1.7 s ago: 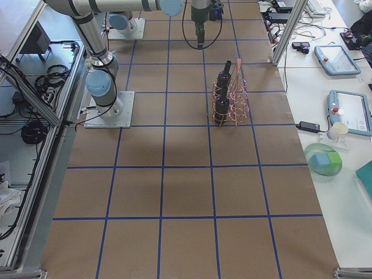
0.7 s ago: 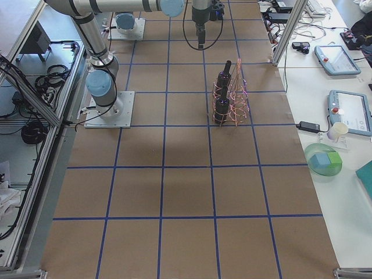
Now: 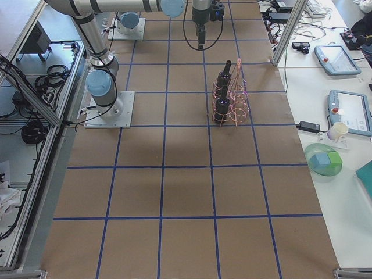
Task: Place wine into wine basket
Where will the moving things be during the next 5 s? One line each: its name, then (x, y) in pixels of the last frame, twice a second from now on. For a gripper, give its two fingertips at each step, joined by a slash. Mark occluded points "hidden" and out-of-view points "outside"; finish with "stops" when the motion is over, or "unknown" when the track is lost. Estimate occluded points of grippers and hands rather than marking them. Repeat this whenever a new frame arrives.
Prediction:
dark wine bottle: hidden hidden hidden hidden hidden hidden (200, 34) (195, 40) (191, 44) (186, 45) (182, 45)
robot's left gripper: outside outside outside outside outside outside (205, 9)/(206, 11) (198, 21)/(199, 24) (194, 26)/(195, 28) (187, 28)/(188, 31) (184, 27)/(184, 30)

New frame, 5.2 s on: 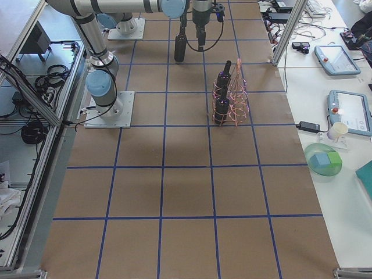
robot's left gripper: (183, 27)/(183, 30) (182, 28)/(182, 31) (181, 29)/(182, 32) (182, 24)/(185, 32) (191, 12)/(193, 19) outside outside outside outside stops
robot's right gripper: (199, 38)/(200, 50) (199, 39)/(201, 51) (199, 42)/(201, 53) (199, 40)/(201, 51) (200, 39)/(201, 50) (202, 37)/(203, 48) (201, 27)/(202, 38) (193, 20)/(194, 29) (186, 19)/(186, 28) (181, 23)/(181, 31) (178, 27)/(178, 34)

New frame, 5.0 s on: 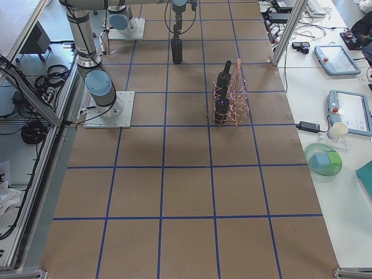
dark wine bottle: (177, 47) (176, 47) (176, 47) (176, 47) (176, 47) (176, 47) (178, 46) (181, 42) (184, 41) (184, 47) (189, 54)
robot's right gripper: (178, 27)/(178, 34) (178, 29)/(179, 33) (179, 30)/(179, 30) (179, 28)/(179, 30) (177, 25)/(177, 33) (175, 26)/(175, 34) (176, 29)/(176, 32) (179, 23)/(179, 26) (181, 19)/(182, 23) (178, 22)/(178, 25) (185, 33)/(187, 36)

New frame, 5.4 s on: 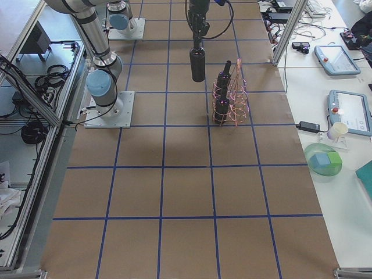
dark wine bottle: (198, 60) (208, 65) (218, 71) (224, 74) (225, 77) (225, 79) (224, 81) (224, 83) (224, 85) (224, 87) (225, 88)
robot's right gripper: (195, 38)/(198, 42) (206, 44)/(210, 47) (218, 51)/(222, 54) (222, 54)/(227, 57) (224, 58)/(229, 61) (223, 61)/(228, 64) (222, 63)/(227, 66) (222, 64)/(227, 67) (223, 67)/(228, 70) (224, 71)/(229, 74) (225, 73)/(230, 76)

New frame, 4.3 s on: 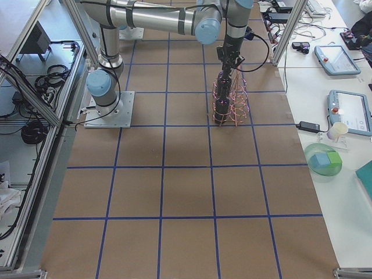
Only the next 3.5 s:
dark wine bottle: (224, 86) (225, 88) (224, 89) (223, 91) stops
robot's right gripper: (224, 70)/(229, 73) (225, 72)/(230, 75) (225, 74)/(230, 77) (219, 63)/(233, 72) (210, 49)/(223, 59) (208, 36)/(210, 49) (201, 36)/(199, 49) (197, 33)/(197, 45)

